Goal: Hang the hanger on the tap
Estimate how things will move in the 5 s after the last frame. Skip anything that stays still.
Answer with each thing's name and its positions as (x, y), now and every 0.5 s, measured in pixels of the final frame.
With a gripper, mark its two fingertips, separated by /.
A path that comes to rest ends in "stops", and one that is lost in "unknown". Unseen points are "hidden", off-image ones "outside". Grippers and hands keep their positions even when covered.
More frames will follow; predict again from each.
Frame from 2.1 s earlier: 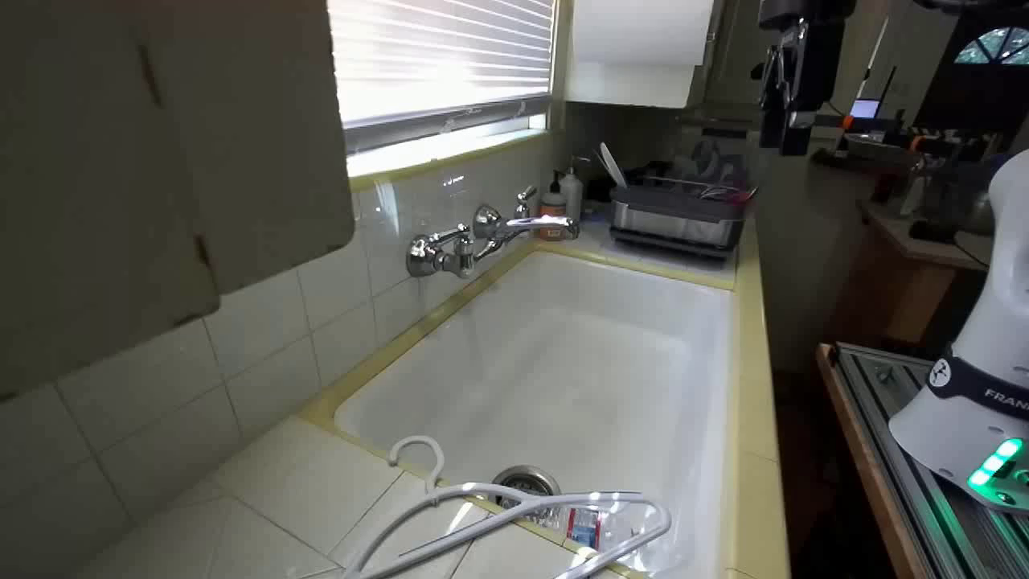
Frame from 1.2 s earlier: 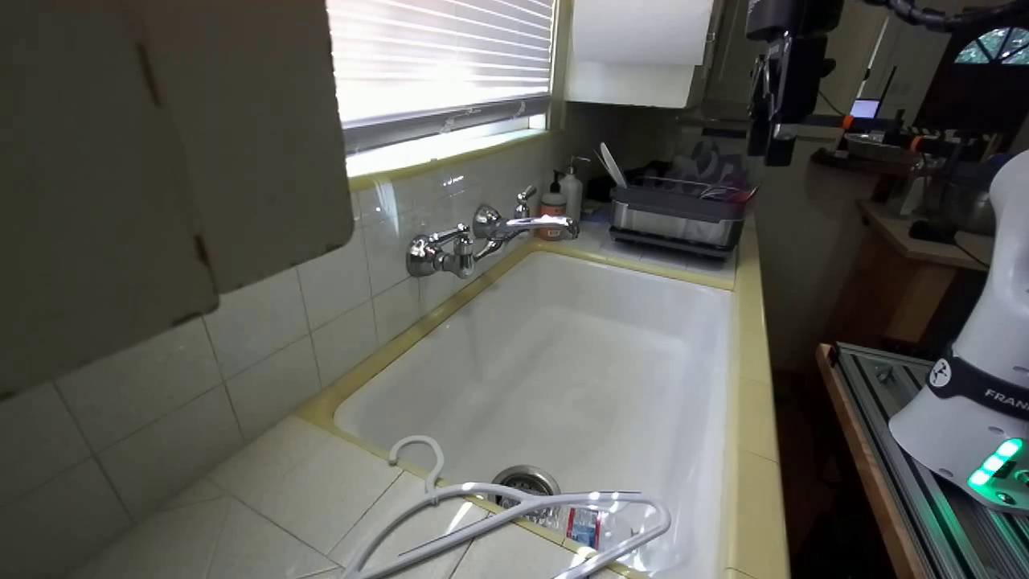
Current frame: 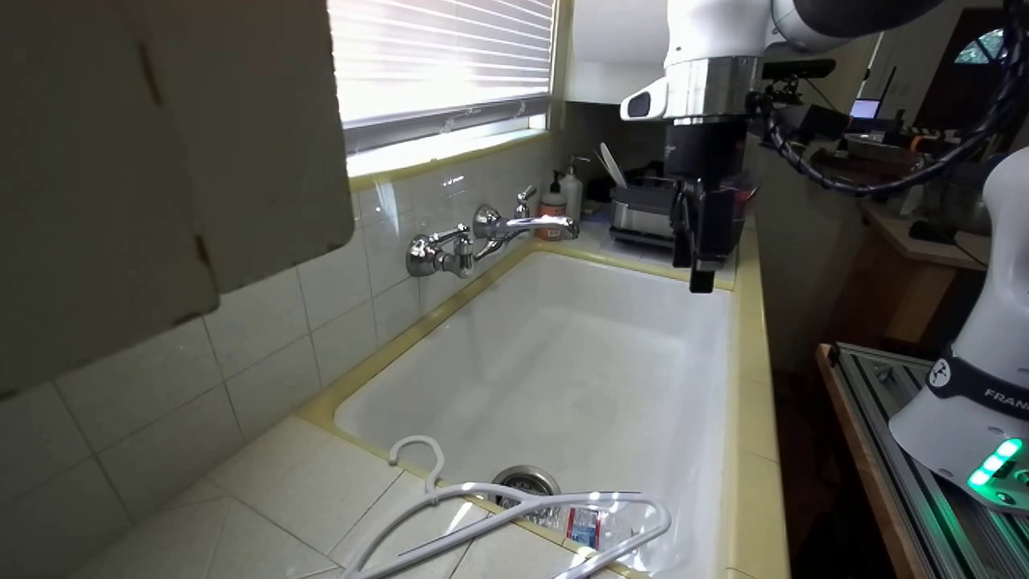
white plastic hanger: (479, 552) (479, 552) (479, 552) (479, 552) (479, 552) (479, 551) (478, 551) (478, 550) (475, 539) (471, 526) (475, 506)
gripper: (681, 267)/(700, 291) (650, 350)/(671, 380) (621, 413)/(646, 449) (604, 442)/(630, 482) (609, 458)/(635, 502) (594, 460)/(613, 511) (582, 475)/(600, 529) (588, 490)/(599, 524) (590, 501)/(591, 507) (574, 482)/(575, 487) (575, 444)/(576, 449)

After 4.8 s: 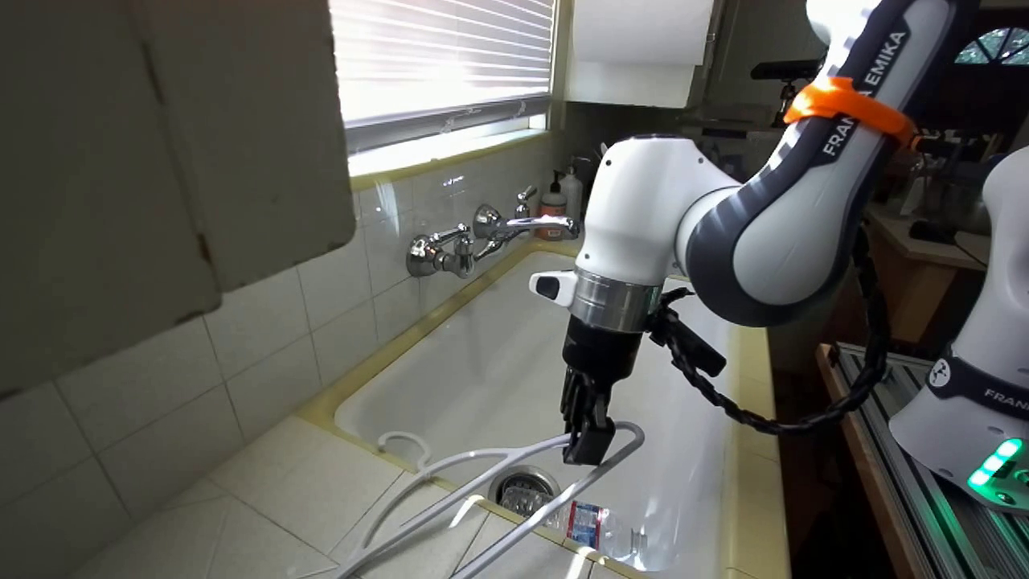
white plastic hanger: (469, 518) (484, 488) (498, 459) (516, 421) (556, 387) (610, 360) (637, 344) (662, 328) (657, 320) (656, 307) (662, 282)
gripper: (571, 461)/(572, 466) (589, 420)/(591, 425) (614, 380)/(616, 385) (613, 324)/(614, 328) (652, 308)/(653, 312) (708, 284)/(708, 289) (720, 246)/(720, 252) (712, 219)/(712, 225) (702, 211)/(701, 217) (693, 192)/(692, 197) (697, 154)/(694, 159)

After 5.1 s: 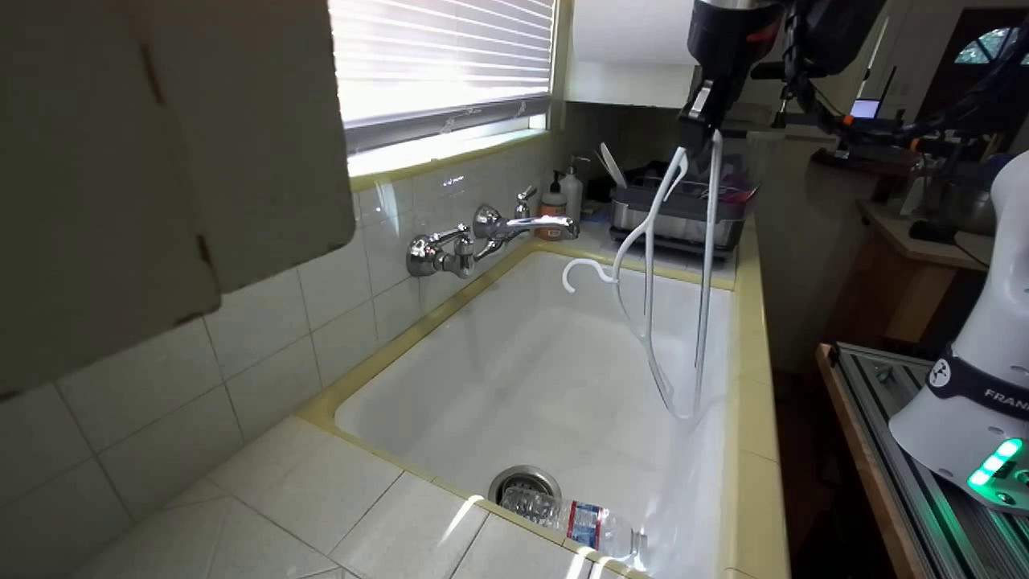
white plastic hanger: (664, 273) (676, 255) (681, 244) (678, 226) (688, 215) (693, 209) (671, 200) (651, 198) (637, 200) (625, 203) (616, 206)
gripper: (702, 143)/(698, 148) (716, 115)/(712, 120) (721, 100)/(716, 105) (720, 74)/(714, 78) (731, 60)/(725, 65) (733, 55)/(727, 60) (711, 50)/(705, 55) (686, 53)/(681, 57) (667, 56)/(661, 61) (653, 58)/(648, 63) (641, 58)/(635, 63)

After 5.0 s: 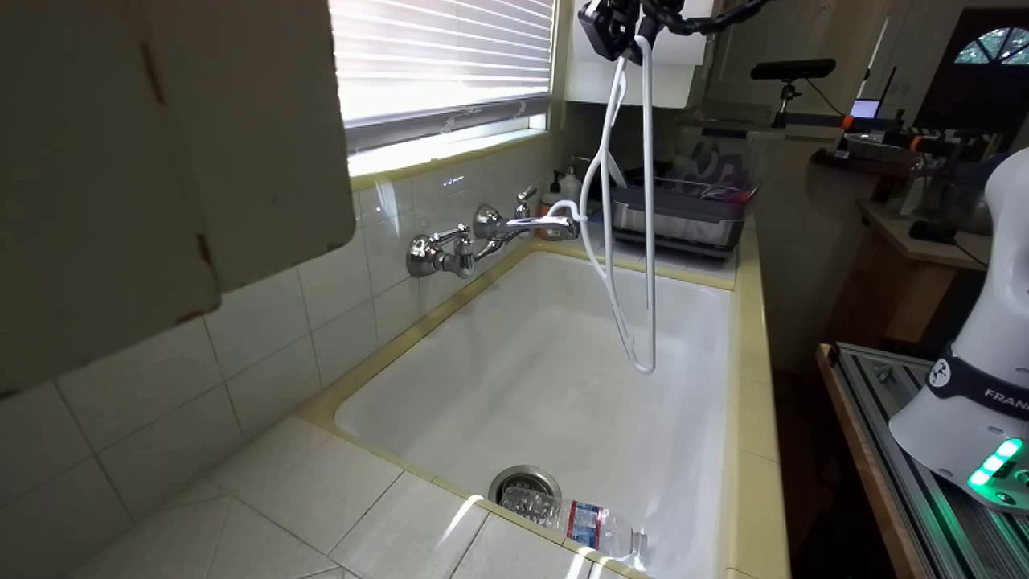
white plastic hanger: (616, 206) (610, 207) (603, 206) (595, 204) (582, 216) (568, 228) (551, 253) (534, 280) (526, 293) (475, 301) (503, 309)
gripper: (641, 58)/(635, 63) (627, 58)/(621, 63) (610, 62)/(604, 66) (592, 54)/(586, 59) (578, 71)/(572, 76) (569, 97)/(564, 103) (565, 112)/(560, 118) (565, 125)/(557, 132) (579, 108)/(541, 147) (586, 95)/(533, 151) (602, 108)/(548, 162)

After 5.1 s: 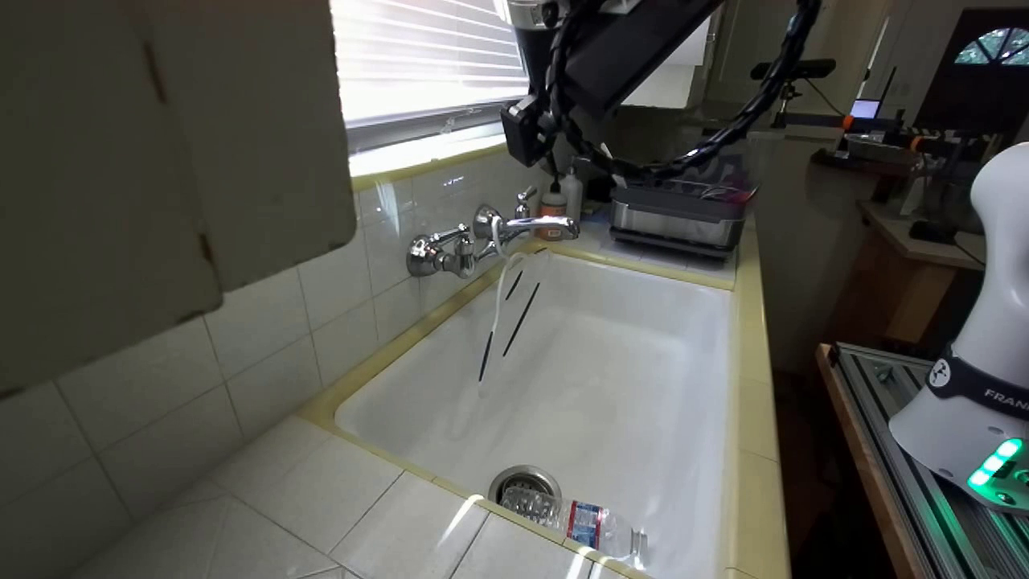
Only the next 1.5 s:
gripper: (604, 111)/(550, 164) (582, 139)/(531, 173) (592, 173)/(553, 189) (611, 185)/(584, 201)

